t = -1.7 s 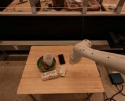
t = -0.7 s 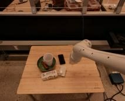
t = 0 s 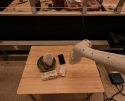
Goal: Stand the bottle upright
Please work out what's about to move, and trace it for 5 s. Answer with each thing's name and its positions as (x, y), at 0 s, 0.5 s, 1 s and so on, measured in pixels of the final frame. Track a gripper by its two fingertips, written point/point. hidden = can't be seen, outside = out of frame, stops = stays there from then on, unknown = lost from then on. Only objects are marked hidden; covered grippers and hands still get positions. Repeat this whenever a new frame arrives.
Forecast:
robot's right gripper: (71, 63)/(70, 63) (71, 63)/(70, 63) (72, 62)/(71, 62) (71, 60)/(69, 59) (70, 61)/(68, 61) (68, 60)/(67, 60) (68, 61)/(67, 62) (69, 63)/(67, 65) (66, 64)/(64, 67) (64, 67)/(62, 71) (62, 68)/(62, 70)

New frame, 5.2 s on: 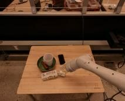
robot's right gripper: (62, 69)/(62, 70) (62, 68)/(61, 75) (62, 65)/(61, 78) (62, 65)/(61, 77) (61, 66)/(60, 78) (61, 66)/(60, 79) (60, 69)/(59, 78) (60, 70)/(59, 78) (60, 70)/(60, 77) (60, 71)/(60, 76) (60, 71)/(60, 76)

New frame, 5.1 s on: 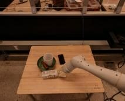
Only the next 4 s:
white labelled plastic bottle: (51, 74) (53, 73) (55, 72) (59, 71) (58, 71) (55, 72) (54, 74) (55, 76) (57, 76)
robot's right gripper: (60, 70)/(60, 76) (62, 68)/(62, 74) (64, 66)/(65, 72) (67, 64)/(68, 70) (65, 63)/(67, 69) (61, 63)/(64, 69) (58, 65)/(62, 71) (57, 66)/(62, 74) (57, 65)/(63, 76)

